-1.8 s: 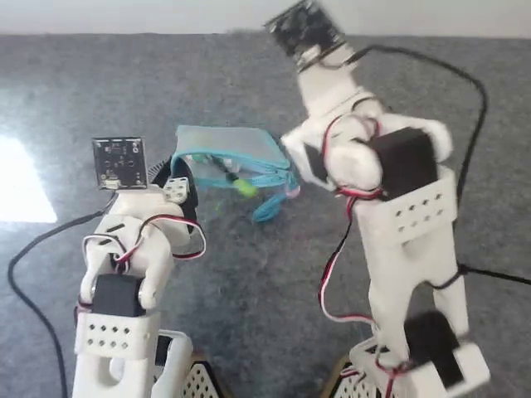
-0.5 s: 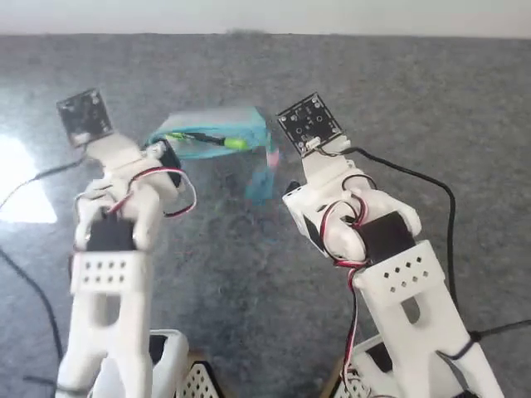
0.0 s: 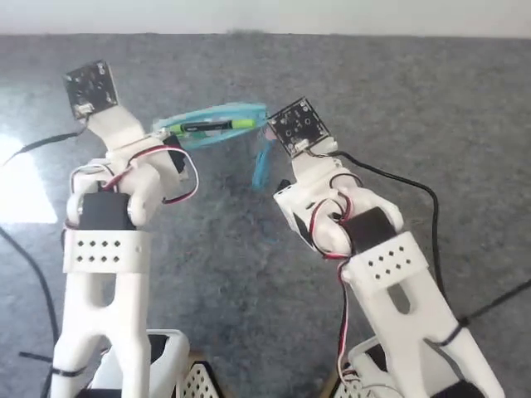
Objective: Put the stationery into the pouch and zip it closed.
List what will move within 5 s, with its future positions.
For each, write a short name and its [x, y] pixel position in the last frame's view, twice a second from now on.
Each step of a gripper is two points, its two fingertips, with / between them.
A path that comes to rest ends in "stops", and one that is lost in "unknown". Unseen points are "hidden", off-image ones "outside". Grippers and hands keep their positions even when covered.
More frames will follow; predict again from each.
blue mesh zipper pouch: [212, 126] [212, 128] [218, 130] [235, 125] [230, 129] [220, 123] [216, 129] [224, 144] [229, 145] [257, 153] [268, 156]
green and black marker: [212, 126] [213, 129] [217, 129] [226, 129] [229, 132] [216, 119] [206, 125] [216, 144] [220, 151] [254, 162] [263, 165]
green and white glue stick: [194, 135] [193, 138] [197, 139] [203, 137] [215, 136] [199, 125] hidden hidden hidden hidden [251, 151]
pastel pink and yellow pen: hidden hidden hidden hidden hidden hidden hidden hidden hidden [258, 145] [272, 148]
left gripper: [159, 135]/[163, 135] [161, 133]/[165, 133] [168, 138]/[172, 138] [176, 139]/[180, 139] [179, 126]/[183, 126] [159, 96]/[163, 96] [160, 109]/[164, 109] [175, 138]/[179, 138] [180, 149]/[185, 149] [216, 173]/[221, 173] [223, 173]/[227, 173]
right gripper: [281, 182]/[305, 165] [265, 155]/[290, 139] [264, 133]/[283, 124] [285, 124]/[293, 120] [281, 133]/[286, 130] [277, 125]/[282, 123] [276, 154]/[281, 151] [279, 166]/[284, 163] [281, 169]/[286, 165] [273, 193]/[278, 189] [261, 221]/[268, 216]

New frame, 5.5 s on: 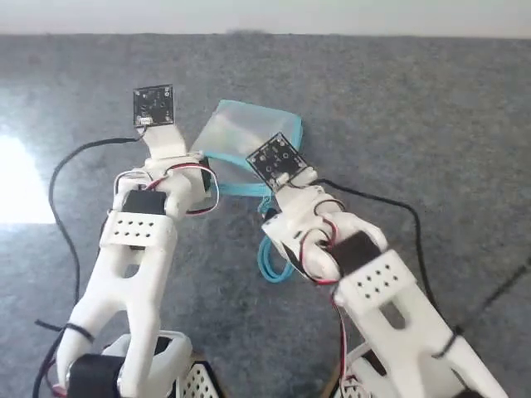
blue mesh zipper pouch: [247, 149] [246, 150] [249, 150] [249, 150] [250, 150] [257, 151] [261, 151] [253, 150] stops
green and white glue stick: [232, 139] [232, 139] [235, 140] [235, 140] [236, 141] [240, 143] [244, 145] stops
pastel pink and yellow pen: [250, 139] [248, 139] [251, 142] [251, 142] [253, 142] [258, 143] [265, 144] [271, 141] stops
small pink cutter: [221, 124] [220, 124] [221, 124] [221, 124] [222, 124] [229, 120] [233, 118] stops
left gripper: [199, 160]/[203, 160] [199, 160]/[203, 160] [202, 162]/[207, 162] [202, 162]/[207, 162] [204, 163]/[208, 163] [213, 168]/[218, 168] [218, 171]/[222, 171] [205, 165]/[209, 165] stops
right gripper: [266, 211]/[280, 201] [262, 231]/[283, 216] [252, 231]/[276, 215] [256, 219]/[279, 206] [260, 213]/[280, 202] [263, 225]/[276, 217] [262, 236]/[272, 228] [247, 239]/[270, 222] [249, 225]/[275, 213] [251, 231]/[272, 219] [265, 220]/[278, 213]

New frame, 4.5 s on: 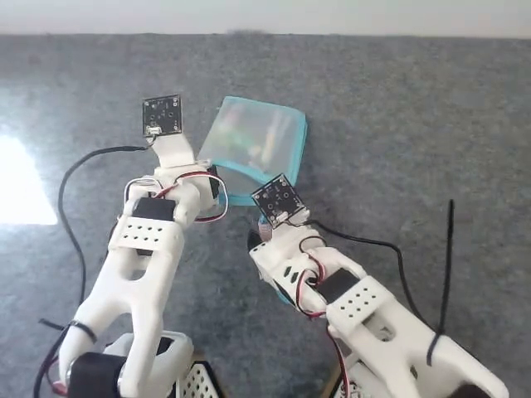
blue mesh zipper pouch: [255, 150] [255, 150] [258, 149] [269, 149] [280, 149] [294, 150] [295, 172] [291, 179] [300, 179] [302, 182] [282, 173]
green and black marker: [251, 154] [251, 153] [252, 152] [261, 151] [270, 151] [284, 153] [286, 174] [284, 181] [290, 179] [290, 180] [272, 173]
green and white glue stick: [245, 143] [245, 143] [247, 142] [258, 140] [269, 139] hidden hidden hidden hidden [289, 168] [269, 164]
pastel pink and yellow pen: [272, 140] [273, 138] [275, 137] [283, 137] [292, 137] hidden hidden hidden hidden [308, 166] [288, 158]
pale blue pen: [282, 138] [283, 136] [285, 135] [295, 135] [305, 135] hidden hidden hidden hidden [332, 169] [308, 161]
small pink cutter: [232, 119] [233, 117] [233, 116] hidden hidden hidden hidden hidden hidden [291, 147] [268, 139]
left gripper: [207, 167]/[212, 167] [209, 167]/[213, 167] [211, 168]/[215, 168] [219, 170]/[223, 170] [226, 172]/[230, 172] [232, 170]/[236, 170] [226, 182]/[230, 182] [217, 189]/[221, 189] [229, 187]/[233, 187] [241, 193]/[245, 193] [226, 186]/[230, 186]
right gripper: [251, 231]/[272, 219] [265, 220]/[278, 213] [271, 213]/[278, 209] [246, 217]/[252, 213] [222, 221]/[227, 217] [214, 224]/[219, 221] [203, 235]/[208, 231] [197, 249]/[202, 245] [191, 272]/[196, 259] [218, 257]/[235, 215] [272, 240]/[313, 178]

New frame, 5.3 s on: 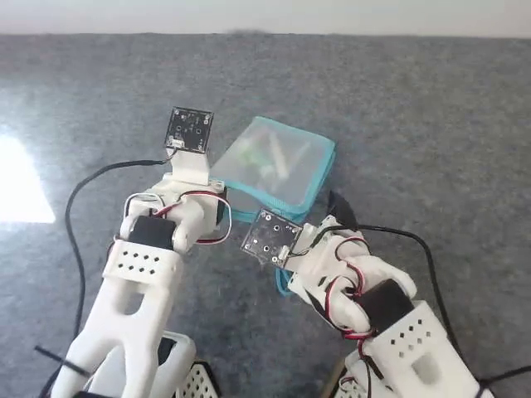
blue mesh zipper pouch: [273, 171] [273, 171] [273, 170] [262, 163] [246, 154] [244, 155] [242, 156] [242, 158] [246, 163] [254, 164] [270, 158]
green and black marker: [264, 172] [264, 172] [264, 171] [256, 164] [243, 155] [242, 154] [240, 153] [240, 155] [244, 162] [250, 165] [264, 161]
green and white glue stick: [260, 163] [260, 163] [260, 162] [260, 160] hidden hidden hidden hidden hidden hidden [260, 149]
left gripper: [218, 185]/[222, 185] [220, 185]/[224, 185] [221, 185]/[226, 186] [188, 187]/[213, 184] [152, 189]/[204, 186] [179, 190]/[230, 194] [206, 190]/[256, 202] [222, 191]/[262, 204] [221, 192]/[239, 197] [206, 189]/[211, 190] [184, 184]/[190, 184]
right gripper: [280, 241]/[331, 191] [278, 230]/[311, 194] [280, 218]/[298, 199] [283, 201]/[290, 194] [276, 188]/[282, 183] [274, 189]/[280, 184] [272, 189]/[278, 184] [273, 192]/[279, 187] [277, 200]/[282, 195] [287, 201]/[293, 197] [314, 188]/[320, 184]

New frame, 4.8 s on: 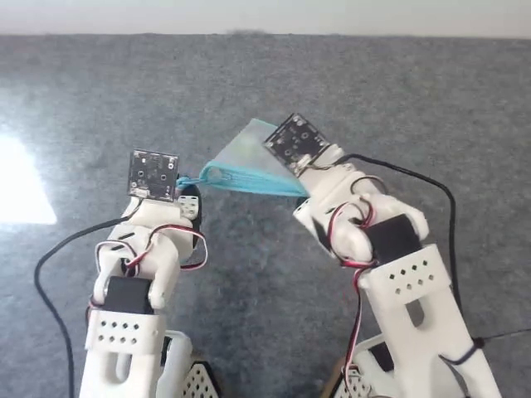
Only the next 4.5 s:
blue mesh zipper pouch: [261, 161] [266, 167] [287, 184] [302, 193] [300, 195] stops
green and black marker: [256, 163] [260, 170] [281, 194] [296, 208] [295, 213] [293, 218] stops
green and white glue stick: [251, 151] [254, 154] [272, 173] [285, 185] [282, 188] [279, 191] stops
pastel pink and yellow pen: hidden [273, 156] [287, 163] [296, 168] [293, 170] stops
pale blue pen: hidden [288, 167] [306, 170] [316, 173] [314, 176] [312, 179] stops
small pink cutter: hidden [246, 137] [255, 146] [261, 152] stops
left gripper: [184, 184]/[190, 184] [183, 185]/[188, 185] [214, 203]/[239, 216] [217, 214]/[260, 229] [187, 211]/[237, 219] [157, 209]/[214, 209] [156, 220]/[213, 222] [162, 233]/[217, 240] [165, 243]/[219, 252] [167, 249]/[220, 260]
right gripper: [300, 197]/[306, 192] [331, 181]/[345, 173] [338, 190]/[362, 177] [340, 202]/[366, 190] [348, 208]/[372, 197] [355, 214]/[379, 205] [367, 238]/[387, 231] [378, 260]/[394, 256] [384, 261]/[398, 257] [387, 261]/[400, 258]

